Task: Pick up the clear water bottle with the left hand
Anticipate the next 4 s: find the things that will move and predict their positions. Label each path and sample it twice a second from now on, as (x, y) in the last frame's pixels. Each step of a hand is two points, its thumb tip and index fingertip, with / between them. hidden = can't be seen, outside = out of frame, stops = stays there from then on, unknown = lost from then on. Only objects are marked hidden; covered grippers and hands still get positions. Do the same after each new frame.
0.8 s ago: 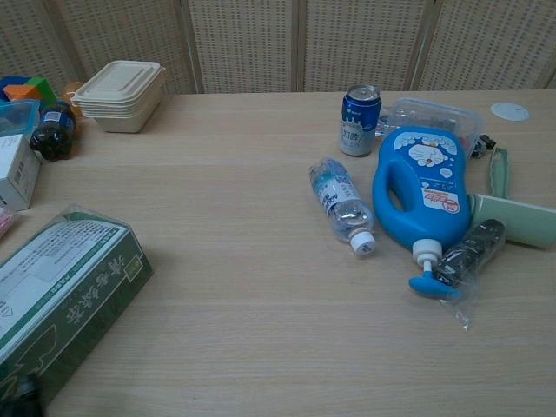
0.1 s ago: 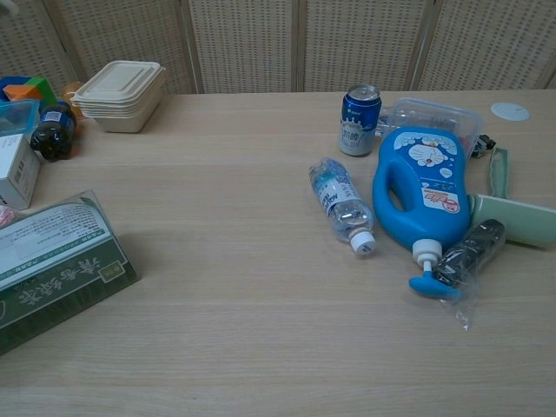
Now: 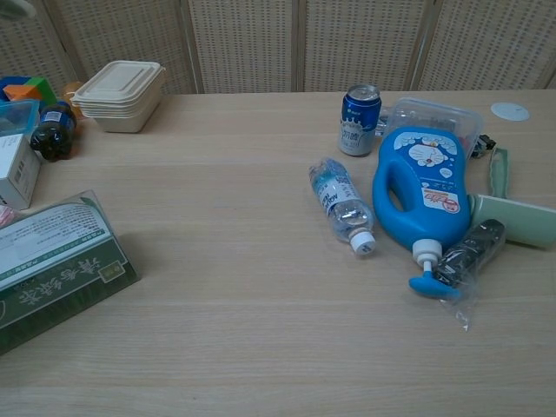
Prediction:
clear water bottle: (341, 204) (341, 204) (341, 204) (341, 204) (341, 204) (341, 204) (330, 209) (319, 175) (303, 112)
five-fingered robot hand: (0, 80)/(34, 13) (117, 120)/(166, 58) (216, 155)/(277, 100) (268, 179)/(327, 132) (297, 198)/(357, 159) (311, 214)/(372, 183) (308, 221)/(354, 197) (308, 200)/(345, 168) (304, 145)/(334, 98)

